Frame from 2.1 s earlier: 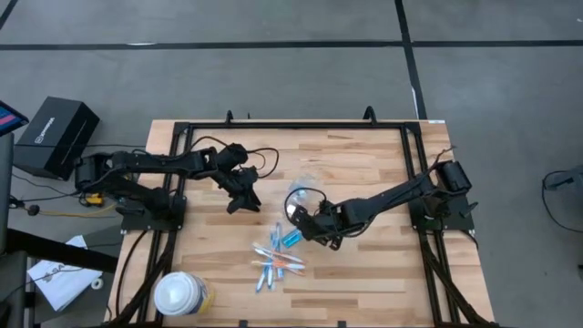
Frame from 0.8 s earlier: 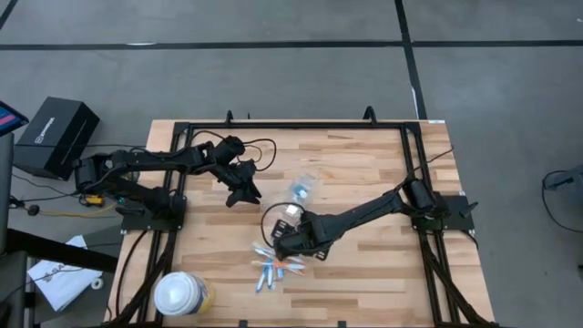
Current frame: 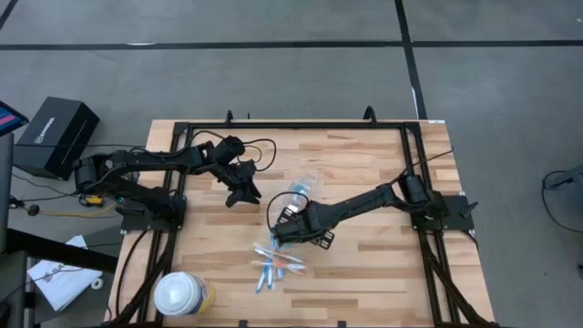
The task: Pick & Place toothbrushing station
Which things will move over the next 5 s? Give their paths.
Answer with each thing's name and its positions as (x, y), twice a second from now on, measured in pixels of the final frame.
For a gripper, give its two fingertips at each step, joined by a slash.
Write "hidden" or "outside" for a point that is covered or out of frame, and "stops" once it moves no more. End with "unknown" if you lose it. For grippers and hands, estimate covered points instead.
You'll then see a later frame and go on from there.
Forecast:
robot's right gripper: (295, 225)/(307, 232) (286, 231)/(296, 238) (287, 226)/(297, 233) (290, 224)/(295, 227) (289, 224)/(292, 226) (288, 227)/(290, 228) (285, 228)/(289, 230) (284, 223)/(291, 228) (284, 222)/(287, 224) (285, 221)/(288, 223) (295, 209)/(299, 211)

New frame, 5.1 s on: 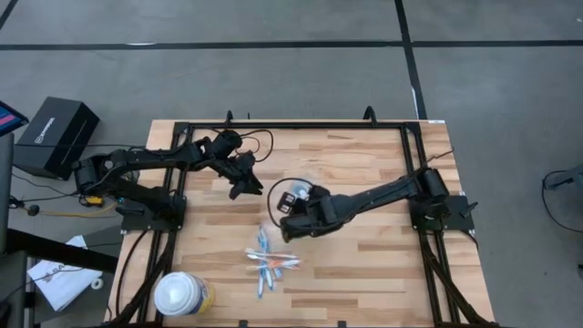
robot's left gripper: (263, 188)/(262, 193) (275, 173)/(273, 178) (277, 167)/(275, 173) (277, 164)/(275, 169) (275, 154)/(274, 160) (275, 154)/(274, 160) (275, 153)/(274, 160) (275, 153)/(274, 160) (274, 146)/(273, 153) (264, 136)/(265, 140) (272, 157)/(272, 157)
robot's right gripper: (296, 205)/(300, 207) (302, 188)/(307, 190) (300, 171)/(305, 171) (302, 159)/(306, 159) (303, 165)/(307, 165) (303, 163)/(308, 163) (303, 165)/(307, 165) (299, 167)/(306, 166) (301, 165)/(304, 165) (301, 141)/(304, 141) (318, 122)/(319, 122)

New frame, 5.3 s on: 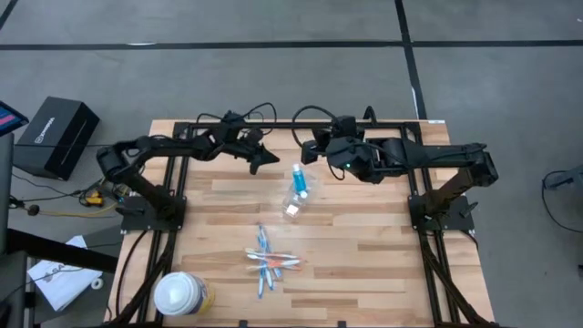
robot's left gripper: (280, 160)/(280, 160) (290, 160)/(290, 160) (291, 164)/(291, 164) (298, 165)/(298, 165) (303, 176)/(303, 176) (301, 163)/(301, 163) (277, 135)/(276, 136) (261, 142)/(261, 146) (267, 170)/(267, 170) (278, 182)/(278, 182) (282, 187)/(282, 187)
robot's right gripper: (313, 129)/(313, 129) (310, 132)/(310, 132) (309, 134)/(309, 134) (305, 135)/(305, 135) (304, 138)/(304, 138) (301, 138)/(301, 138) (308, 152)/(308, 152) (304, 173)/(304, 173) (303, 162)/(303, 162) (310, 176)/(310, 176) (307, 176)/(307, 176)

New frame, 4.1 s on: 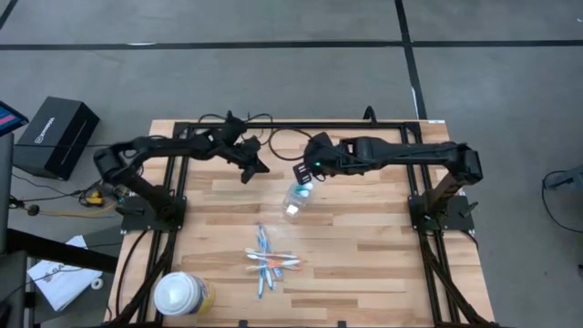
robot's left gripper: (269, 172)/(269, 172) (279, 184)/(279, 184) (283, 187)/(283, 187) (290, 190)/(290, 190) stops
robot's right gripper: (309, 162)/(309, 162) (309, 176)/(309, 176) (307, 176)/(307, 176) (305, 178)/(305, 178) (301, 192)/(301, 192) (303, 195)/(303, 195) (303, 193)/(303, 193) (307, 190)/(307, 190) (307, 195)/(307, 195) (298, 187)/(298, 187) (294, 178)/(294, 178)

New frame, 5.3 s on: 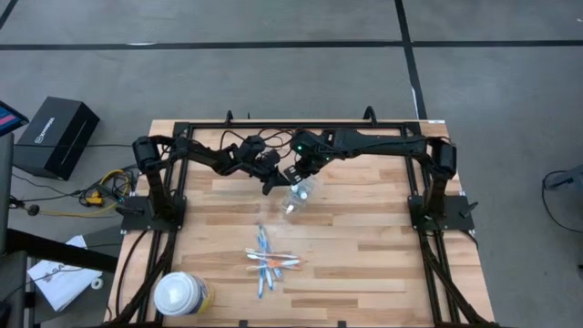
robot's left gripper: (291, 185)/(291, 185) (291, 184)/(291, 184) (291, 185)/(291, 185) (291, 185)/(291, 185) (291, 185)/(291, 185) (291, 185)/(291, 185) (290, 185)/(290, 185) (290, 185)/(290, 185) (291, 185)/(291, 185) (290, 182)/(290, 182) (276, 147)/(276, 147)
robot's right gripper: (297, 174)/(297, 174) (303, 193)/(303, 193) (305, 200)/(305, 200) (302, 196)/(302, 196) (302, 197)/(302, 197) (303, 194)/(303, 194) (302, 183)/(302, 183) (300, 175)/(300, 175) (298, 174)/(298, 174) (292, 161)/(292, 161) (301, 139)/(301, 139)

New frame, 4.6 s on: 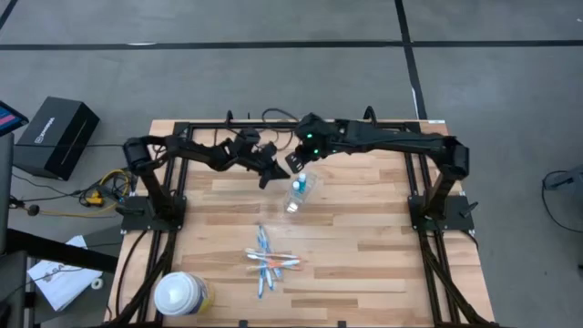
robot's left gripper: (290, 177)/(290, 177) (267, 143)/(267, 143) (227, 158)/(224, 160) (233, 173)/(222, 178) (243, 178)/(238, 182) (248, 172)/(245, 178) (243, 165)/(241, 172) stops
robot's right gripper: (293, 154)/(293, 154) (303, 145)/(303, 145) (283, 197)/(284, 197) (275, 212)/(278, 200) (276, 246)/(277, 240) (264, 263)/(265, 257) (258, 276)/(259, 270) (258, 272)/(259, 267) stops

